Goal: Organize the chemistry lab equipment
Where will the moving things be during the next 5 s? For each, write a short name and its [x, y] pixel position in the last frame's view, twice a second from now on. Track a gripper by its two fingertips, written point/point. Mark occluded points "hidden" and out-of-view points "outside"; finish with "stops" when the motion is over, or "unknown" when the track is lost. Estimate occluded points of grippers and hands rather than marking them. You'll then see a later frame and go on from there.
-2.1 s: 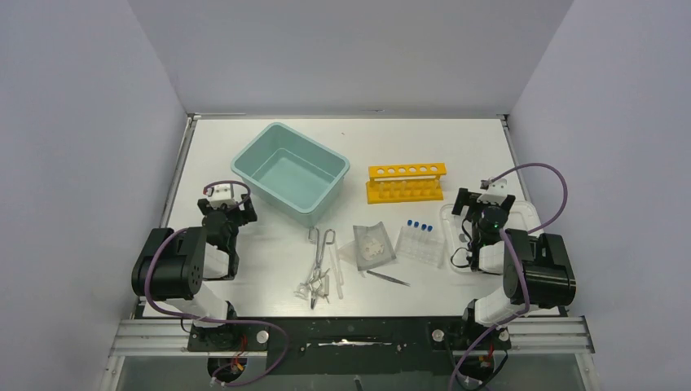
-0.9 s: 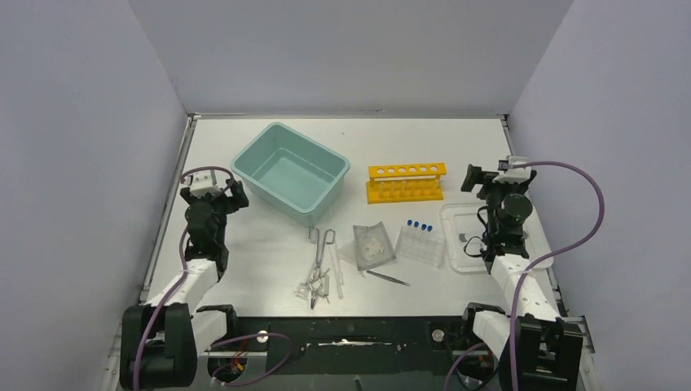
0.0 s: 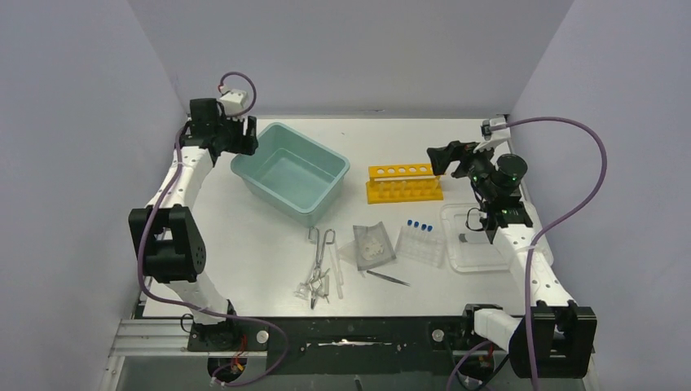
teal plastic bin: [290, 172] [290, 172] [287, 170] [274, 164] stops
clear plastic funnel: [350, 255] [350, 255] [350, 255] [350, 255] [350, 255] [350, 255] [350, 255] [350, 255] [350, 255] [348, 250] [345, 241]
robot's left gripper: [238, 139]/[256, 144] [242, 149]/[255, 153] [236, 160]/[243, 161] [216, 173]/[235, 175] [241, 129]/[254, 129] [255, 156]/[271, 154] [281, 163]/[294, 163] [341, 186]/[342, 186] [289, 166]/[307, 166] [290, 173]/[309, 173] [291, 173]/[308, 173]
robot's right gripper: [431, 149]/[459, 144] [426, 159]/[453, 155] [424, 161]/[450, 157] [409, 168]/[432, 165] [360, 181]/[378, 173] [334, 228]/[350, 217] [348, 213]/[368, 202] [368, 237]/[373, 233] [350, 264]/[365, 251] [353, 246]/[364, 239] [353, 239]/[354, 238]

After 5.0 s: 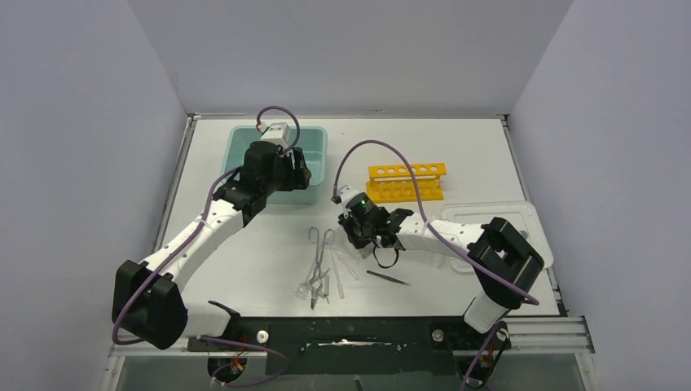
wire gauze square: [362, 239] [347, 225] [355, 201] [350, 188] [349, 188] [347, 186] [344, 181] hidden hidden [278, 175] [278, 175]
robot's left gripper: [291, 173]/[308, 173] [287, 170]/[310, 171] [300, 158]/[321, 165] [312, 151]/[324, 171] [322, 159]/[326, 184] [335, 178]/[336, 184] [324, 156]/[324, 156] [258, 117]/[258, 117] [255, 144]/[256, 143] [252, 144]/[276, 139] [268, 137]/[291, 134]
robot's right gripper: [352, 238]/[353, 237] [348, 222]/[348, 222] [360, 199]/[360, 199] [360, 182]/[360, 182] [358, 184]/[358, 184] [357, 184]/[357, 184] [363, 181]/[368, 171] [369, 179]/[380, 172] [368, 185]/[380, 179] [356, 208]/[371, 199] [349, 244]/[357, 233]

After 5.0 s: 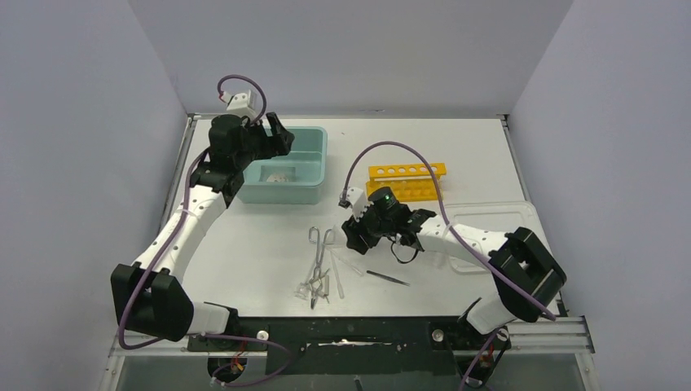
clear plastic funnel: [343, 239] [343, 239] [343, 237] [339, 229] [338, 213] [346, 198] [352, 190] [354, 191] [348, 179] [335, 158] hidden
robot's left gripper: [269, 138]/[291, 135] [273, 142]/[295, 140] [275, 145]/[296, 143] [286, 147]/[307, 149] [317, 160]/[333, 173] [333, 171]/[342, 185] [345, 186]/[349, 197] [349, 193]/[349, 194] [345, 180]/[345, 180] [293, 128]/[293, 128] [267, 153]/[267, 153]
robot's right gripper: [349, 244]/[357, 233] [348, 249]/[354, 240] [350, 246]/[352, 243] [349, 240]/[350, 238] [351, 217]/[352, 216] [352, 212]/[353, 211] [360, 205]/[360, 204] [360, 207]/[361, 206] [362, 205]/[370, 193] [372, 196]/[385, 182] [370, 199]/[383, 186]

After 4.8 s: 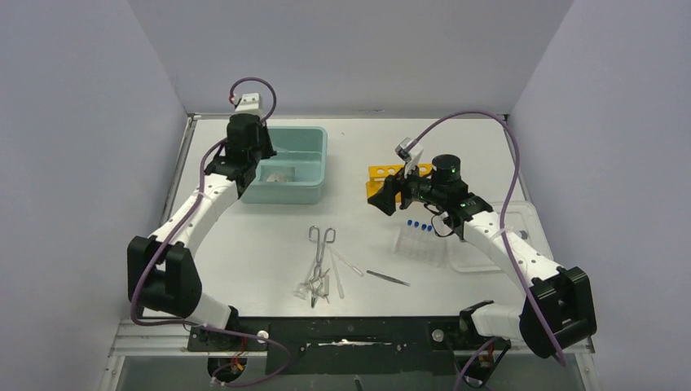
metal crucible tongs: [318, 264] [318, 264] [318, 264] [318, 264] [318, 264] [318, 264] [318, 264] [318, 264] [318, 263] [319, 253] [319, 238]
robot's left gripper: [267, 140]/[267, 140] [267, 161]/[267, 161] [267, 162]/[275, 160] [259, 144]/[274, 141] [304, 160]/[323, 161] [316, 213]/[340, 214] [318, 237]/[336, 238] [312, 254]/[327, 255] [315, 255]/[320, 256] [317, 243]/[321, 243] [313, 226]/[317, 226]
robot's right gripper: [370, 199]/[383, 186] [369, 202]/[382, 189] [367, 204]/[382, 189] [364, 212]/[378, 198] [357, 225]/[363, 221] [374, 191]/[394, 185] [370, 187]/[388, 180] [370, 192]/[388, 186] [369, 195]/[387, 188] [368, 194]/[386, 188] [363, 191]/[385, 183]

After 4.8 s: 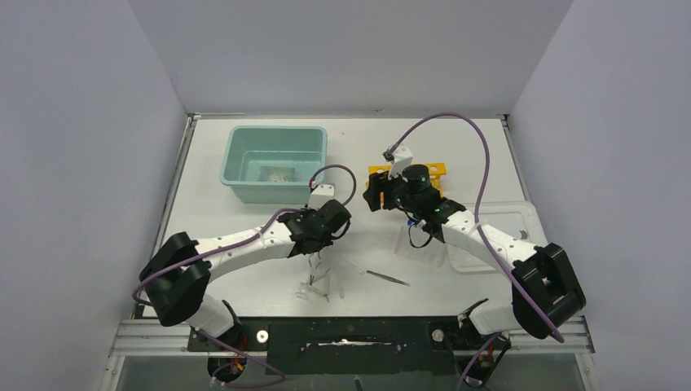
metal crucible tongs: [320, 243] [319, 228] [321, 221] [305, 185] [284, 154] [282, 159] [282, 164] [283, 169] stops
robot's left gripper: [316, 232]/[320, 233] [318, 217]/[322, 217] [323, 208]/[326, 208] [318, 177]/[322, 177] [282, 150]/[286, 150] [293, 152]/[296, 154] [284, 158]/[286, 160] [287, 166]/[289, 168] [287, 175]/[289, 177] [285, 165]/[291, 170] [285, 146]/[293, 154]
robot's right gripper: [367, 194]/[385, 187] [348, 189]/[365, 177] [341, 191]/[355, 181] [349, 185]/[363, 177] [359, 187]/[374, 180] [372, 186]/[385, 181] [377, 183]/[389, 178] [379, 184]/[392, 180] [381, 185]/[394, 181] [380, 183]/[392, 177] [357, 198]/[371, 186]

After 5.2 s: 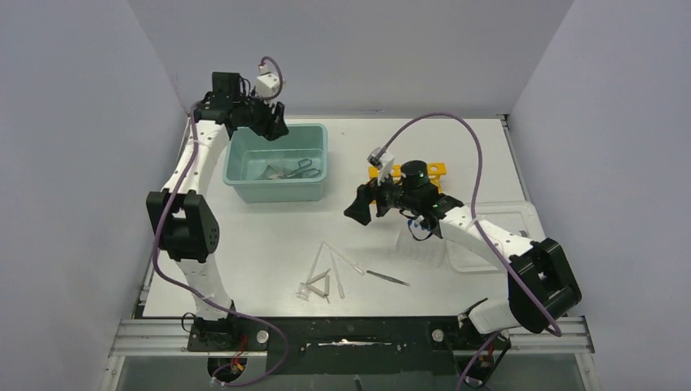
thin clear pipette: [345, 260] [345, 260] [345, 260] [344, 257] [343, 248] [341, 204] [335, 161] [314, 141] [299, 151] [296, 167] [296, 167]
robot's left gripper: [278, 123]/[287, 130] [257, 123]/[267, 123] [250, 142]/[262, 140] [246, 145]/[258, 143] [249, 147]/[261, 145] [279, 145]/[290, 146] [306, 154]/[309, 155] [279, 146]/[284, 145] [268, 158]/[273, 157] stops
robot's right gripper: [346, 212]/[363, 197] [344, 242]/[356, 228] [342, 254]/[353, 240] [346, 250]/[346, 249] [346, 241]/[346, 241] [345, 190]/[345, 190] [335, 165]/[335, 165] [308, 140]/[308, 140] [301, 155]/[302, 154] [305, 159]/[315, 149] [338, 216]/[349, 206]

